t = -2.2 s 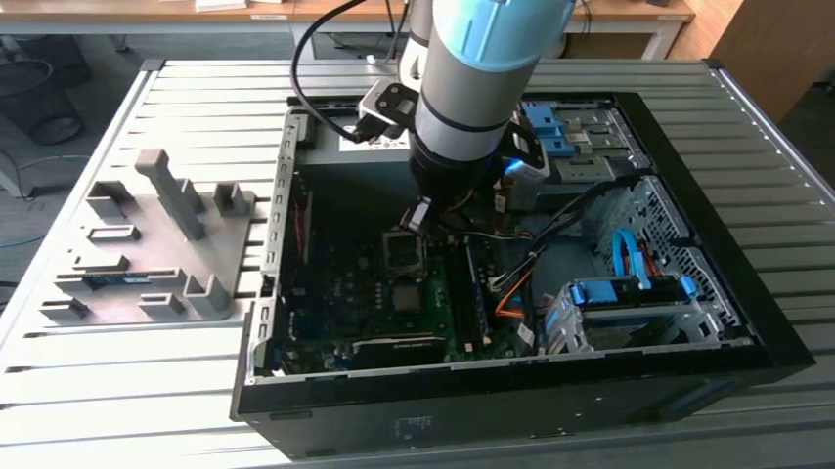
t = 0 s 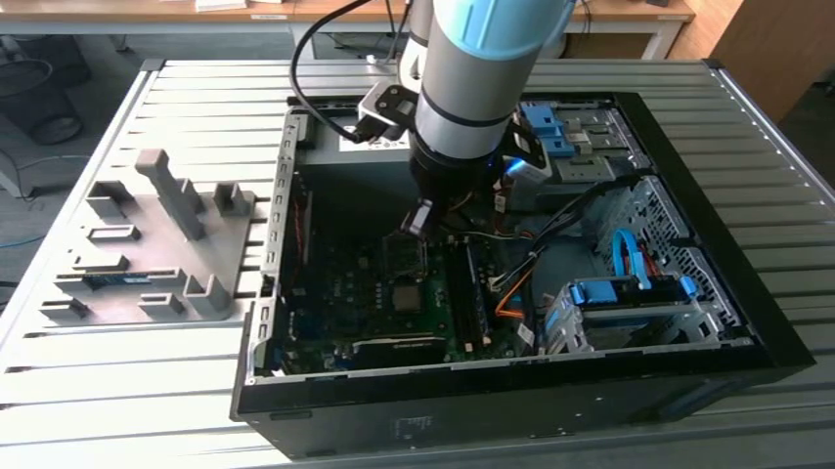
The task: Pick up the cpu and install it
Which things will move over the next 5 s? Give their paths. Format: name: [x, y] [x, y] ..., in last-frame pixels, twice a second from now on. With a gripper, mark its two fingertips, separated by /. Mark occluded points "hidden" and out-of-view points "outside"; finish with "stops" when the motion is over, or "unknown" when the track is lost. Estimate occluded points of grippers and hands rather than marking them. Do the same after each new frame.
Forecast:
metal CPU socket load plate: [404, 255] [404, 257] [404, 259] [404, 261] [404, 262] [404, 265] [404, 268] [406, 283] [407, 298] stops
gripper: [430, 230]/[430, 230] [430, 234]/[430, 234] [430, 239]/[430, 239] [430, 243]/[430, 243] [430, 247]/[430, 247] [429, 251]/[429, 251] [429, 255]/[429, 255] [430, 257]/[430, 258] [430, 260]/[430, 260] [438, 261]/[438, 261] [448, 261]/[448, 261]

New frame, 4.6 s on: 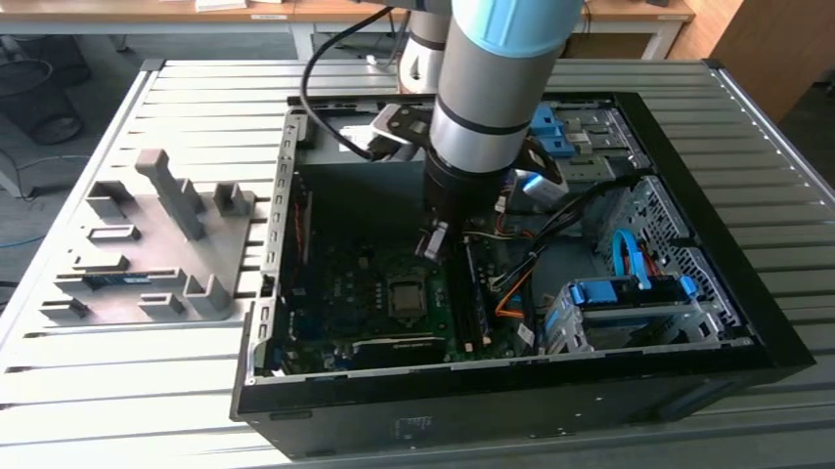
gripper: [441, 261]/[441, 261] [448, 261]/[448, 261] [448, 261]/[448, 261] [448, 261]/[448, 261] [448, 260]/[448, 260] [447, 250]/[447, 250] [445, 239]/[445, 239] [442, 235]/[442, 235] [432, 236]/[432, 236] [430, 242]/[430, 242] [429, 249]/[429, 249]

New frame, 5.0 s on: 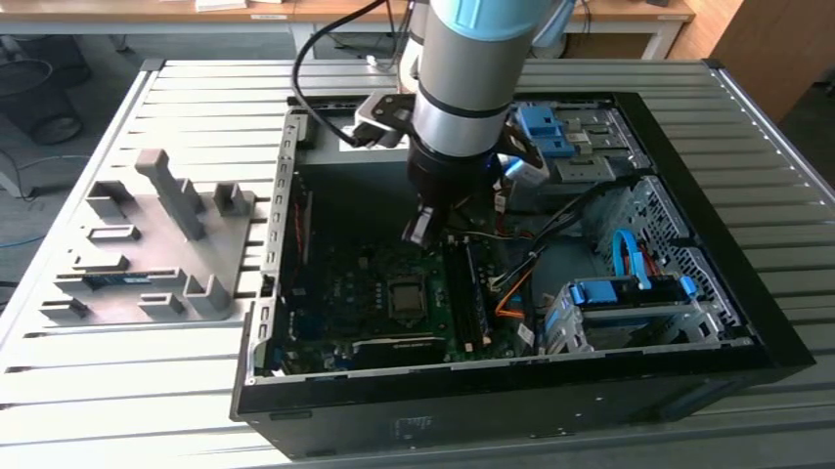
thin metal socket lever: [425, 266] [425, 267] [425, 268] [427, 270] [427, 272] [427, 274] [427, 277] [427, 280] [428, 283] stops
gripper: [429, 249]/[429, 249] [428, 255]/[428, 255] [428, 259]/[428, 259] [428, 261]/[428, 261] [429, 263]/[429, 263] [436, 264]/[436, 264] [436, 268]/[436, 268] [436, 274]/[436, 274] [436, 281]/[436, 282] [436, 287]/[436, 287] [437, 292]/[437, 293]

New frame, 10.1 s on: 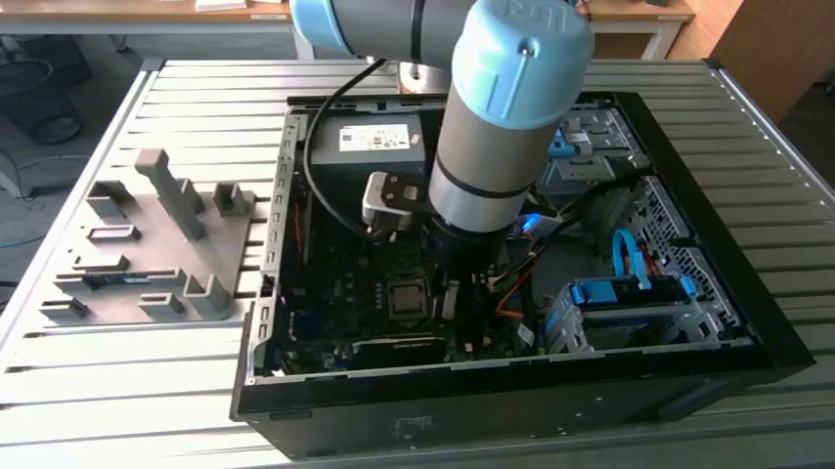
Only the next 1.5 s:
gripper: [442, 307]/[442, 307] [443, 297]/[443, 298] [444, 289]/[444, 289] [444, 289]/[444, 289]

